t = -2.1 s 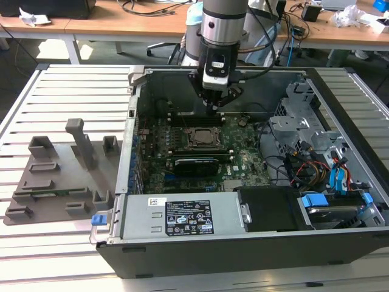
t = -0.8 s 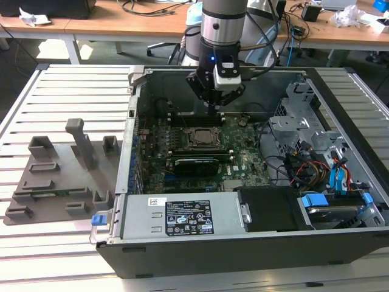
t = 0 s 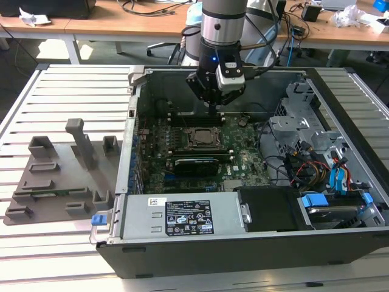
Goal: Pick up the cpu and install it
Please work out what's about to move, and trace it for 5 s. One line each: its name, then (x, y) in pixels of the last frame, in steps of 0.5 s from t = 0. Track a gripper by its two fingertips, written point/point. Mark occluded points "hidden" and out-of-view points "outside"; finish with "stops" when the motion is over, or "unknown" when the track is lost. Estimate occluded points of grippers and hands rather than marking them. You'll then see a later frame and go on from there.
gripper: (211, 122)/(211, 122) (211, 122)/(211, 122) (211, 122)/(211, 122) (212, 122)/(211, 122) (212, 122)/(212, 122) (212, 122)/(212, 122) (210, 122)/(210, 122) (202, 122)/(202, 122) (190, 121)/(189, 121) (179, 119)/(179, 119) (174, 118)/(174, 118)

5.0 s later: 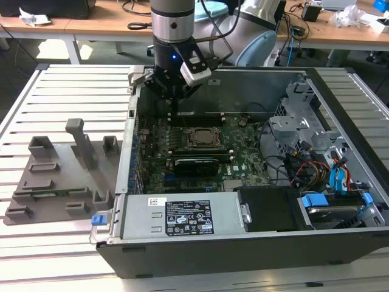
metal CPU socket lever with bent handle: (184, 119) (184, 119) (184, 119) (184, 119) (186, 118) (188, 118) (189, 118) (192, 119) (194, 120) (197, 121) (199, 122)
gripper: (174, 118)/(174, 118) (174, 117)/(174, 117) (174, 116)/(174, 117) (175, 119)/(175, 119) (179, 119)/(179, 119) (183, 119)/(183, 119) (185, 119)/(185, 119) (188, 119)/(188, 119) stops

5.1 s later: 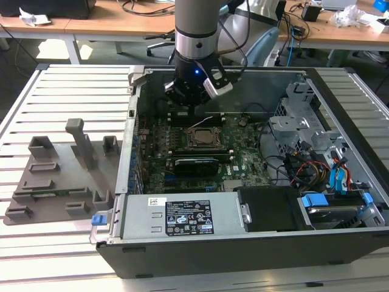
gripper: (190, 122)/(189, 122) (191, 124)/(191, 124) (194, 125)/(194, 125) (194, 126)/(194, 126) (195, 126)/(195, 126) (198, 127)/(197, 127) (200, 129)/(200, 129) (202, 130)/(202, 131) (204, 131)/(204, 131) (207, 132)/(207, 132) (208, 131)/(207, 131)

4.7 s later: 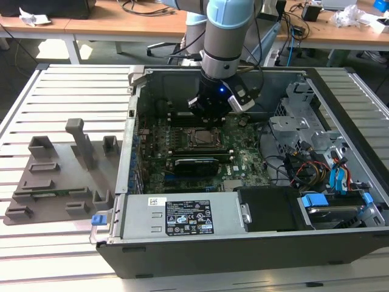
gripper: (208, 132)/(207, 132) (208, 131)/(208, 131) (209, 132)/(208, 132) (210, 137)/(209, 137) (210, 138)/(210, 138) (211, 132)/(211, 132) (211, 132)/(211, 132) (211, 132)/(211, 132) (211, 132)/(211, 132) (212, 136)/(212, 136) (213, 141)/(213, 141)

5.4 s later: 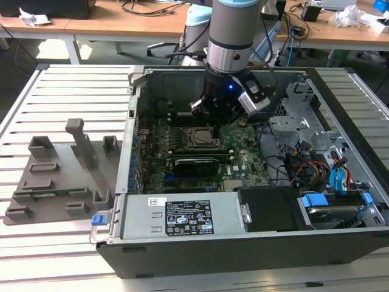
gripper: (213, 143)/(213, 143) (214, 145)/(213, 145) (214, 147)/(213, 147) (214, 149)/(214, 149) (213, 145)/(213, 145) (213, 141)/(212, 141) (213, 145)/(213, 145) (210, 146)/(209, 146) (205, 150)/(205, 150) (196, 153)/(195, 153) (188, 154)/(188, 154)

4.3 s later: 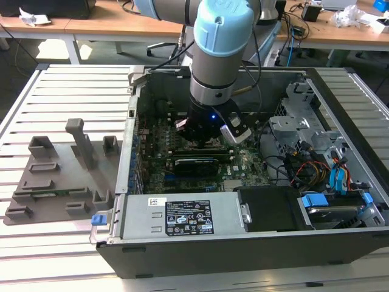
gripper: (199, 152)/(199, 152) (191, 154)/(191, 154) (184, 154)/(184, 154) (182, 154)/(182, 154) (182, 152)/(182, 152) (185, 152)/(185, 152) (187, 148)/(187, 148) (190, 148)/(189, 148) (194, 146)/(194, 146) (196, 146)/(196, 146) (197, 146)/(197, 146)

